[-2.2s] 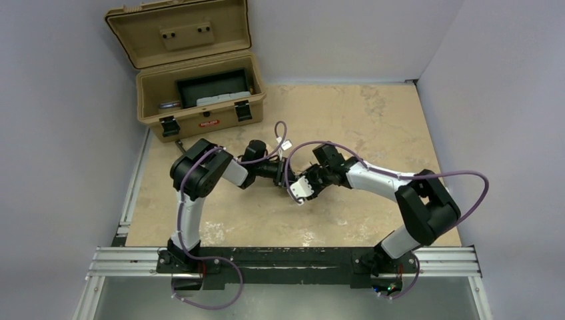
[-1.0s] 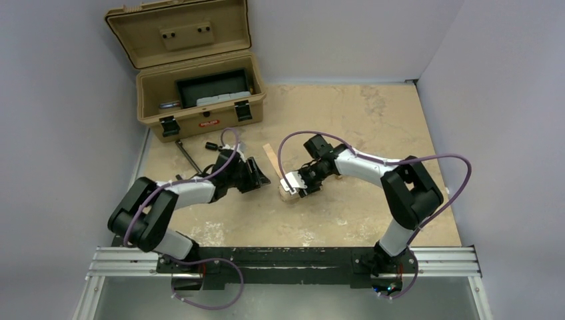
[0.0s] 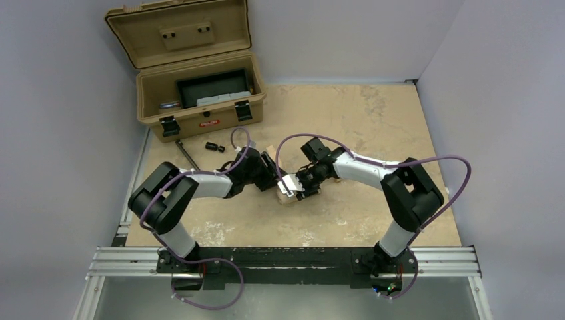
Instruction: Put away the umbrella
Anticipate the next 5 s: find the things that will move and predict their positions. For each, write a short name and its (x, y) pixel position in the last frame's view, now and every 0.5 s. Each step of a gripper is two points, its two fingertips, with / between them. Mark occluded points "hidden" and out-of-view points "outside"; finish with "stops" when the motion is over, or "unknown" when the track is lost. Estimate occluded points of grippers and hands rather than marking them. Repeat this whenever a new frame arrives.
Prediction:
robot's left gripper: (277, 182)/(286, 174) (285, 184)/(291, 179) (287, 183)/(288, 182) (288, 182)/(288, 182) (280, 178)/(290, 174) (247, 178)/(262, 173) (248, 192)/(264, 200) (268, 193)/(279, 216) (269, 185)/(282, 208) (250, 190)/(267, 185) (265, 192)/(276, 182)

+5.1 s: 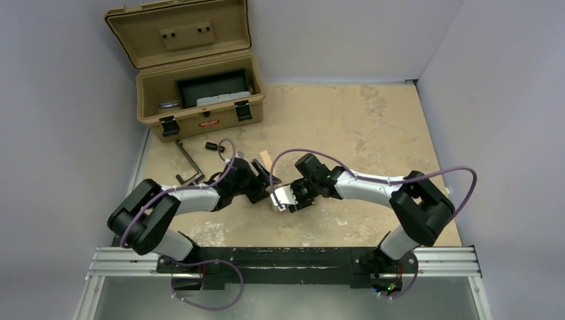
robot's left gripper: (269, 192)/(280, 181) (275, 189)/(282, 175) (281, 187)/(287, 174) (285, 184)/(289, 175) (287, 178)/(291, 169) (279, 175)/(283, 171) (276, 176)/(277, 175) (285, 174)/(286, 174) (284, 167)/(285, 167) (278, 169)/(279, 168) (268, 153)/(281, 148)

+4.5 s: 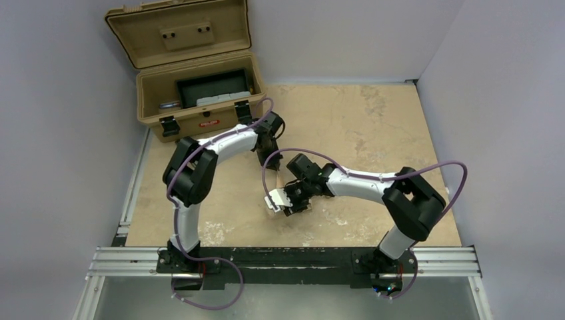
robot's left gripper: (277, 169)/(278, 168) (268, 152)/(281, 147) (235, 154)/(257, 150) (258, 181)/(275, 193) (266, 198)/(279, 221) (269, 192)/(280, 214) (278, 198)/(284, 211) (280, 201)/(288, 212) (279, 202)/(287, 208) (283, 200)/(289, 203) (287, 202)/(292, 203)
robot's right gripper: (288, 212)/(283, 203) (289, 213)/(284, 204) (288, 211)/(284, 203) (288, 209)/(285, 202) (288, 210)/(285, 203) (288, 209)/(285, 203) (288, 209)/(285, 202) (291, 206)/(286, 197) (300, 173)/(295, 155) (307, 202)/(289, 180) (297, 197)/(288, 187)

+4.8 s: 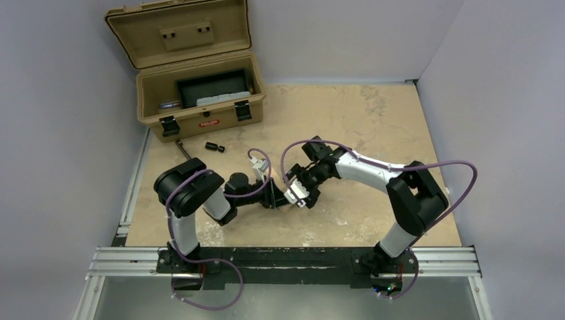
beige folding umbrella: (298, 191) (301, 191) (303, 192) (305, 192) (305, 192) (306, 194) (312, 202) (319, 211) (319, 211) (321, 208) (324, 201)
robot's left gripper: (287, 202)/(292, 204) (284, 201)/(289, 201) (262, 194)/(276, 189) (275, 184)/(285, 181) (244, 176)/(262, 172) (269, 192)/(281, 207) (279, 186)/(286, 207) (292, 198)/(296, 222) (296, 201)/(299, 223) (304, 209)/(305, 216) (305, 203)/(308, 212)
robot's right gripper: (299, 198)/(285, 182) (294, 196)/(289, 190) (298, 200)/(293, 193) (300, 202)/(295, 195) (300, 201)/(296, 194) (299, 201)/(297, 195) (305, 210)/(303, 206) (309, 216)/(309, 213) (309, 216)/(309, 213) (312, 216)/(312, 211) (325, 179)/(325, 166)

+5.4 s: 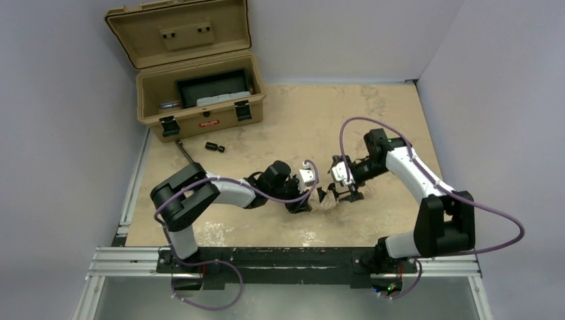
beige folding umbrella: (326, 200) (327, 199) (328, 198) (323, 191) (319, 187) (315, 186) (312, 187) (311, 187) (312, 185) (317, 183) (323, 182)
robot's left gripper: (307, 202)/(310, 209) (311, 202)/(314, 207) (312, 203)/(315, 205) (310, 201)/(314, 201) (286, 185)/(297, 185) (275, 197)/(285, 211) (290, 182)/(298, 200) (294, 185)/(299, 203) (297, 191)/(299, 199) (302, 188)/(305, 196) (307, 188)/(310, 194)
robot's right gripper: (339, 199)/(328, 172) (329, 210)/(314, 186) (330, 208)/(319, 188) (322, 196)/(320, 191) (318, 194)/(316, 188) (315, 195)/(312, 190) (310, 196)/(308, 191) (308, 197)/(306, 193) (309, 197)/(306, 188) (332, 177)/(329, 158) (338, 201)/(326, 175)

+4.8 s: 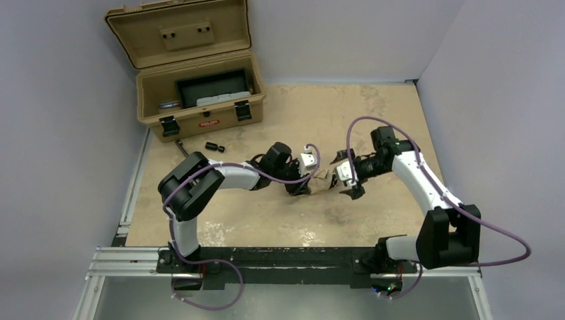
robot's left gripper: (306, 187)/(308, 194) (310, 188)/(312, 193) (311, 190)/(314, 194) (307, 190)/(311, 194) (280, 184)/(289, 191) (285, 186)/(292, 202) (295, 184)/(300, 201) (299, 188)/(302, 201) (300, 191)/(302, 198) (306, 186)/(309, 192) (306, 187)/(309, 190)
robot's right gripper: (339, 191)/(330, 164) (330, 198)/(318, 173) (326, 192)/(319, 176) (321, 188)/(318, 182) (318, 189)/(316, 182) (315, 193)/(312, 187) (311, 199)/(309, 193) (311, 200)/(309, 194) (313, 200)/(309, 189) (333, 175)/(329, 149) (332, 196)/(321, 171)

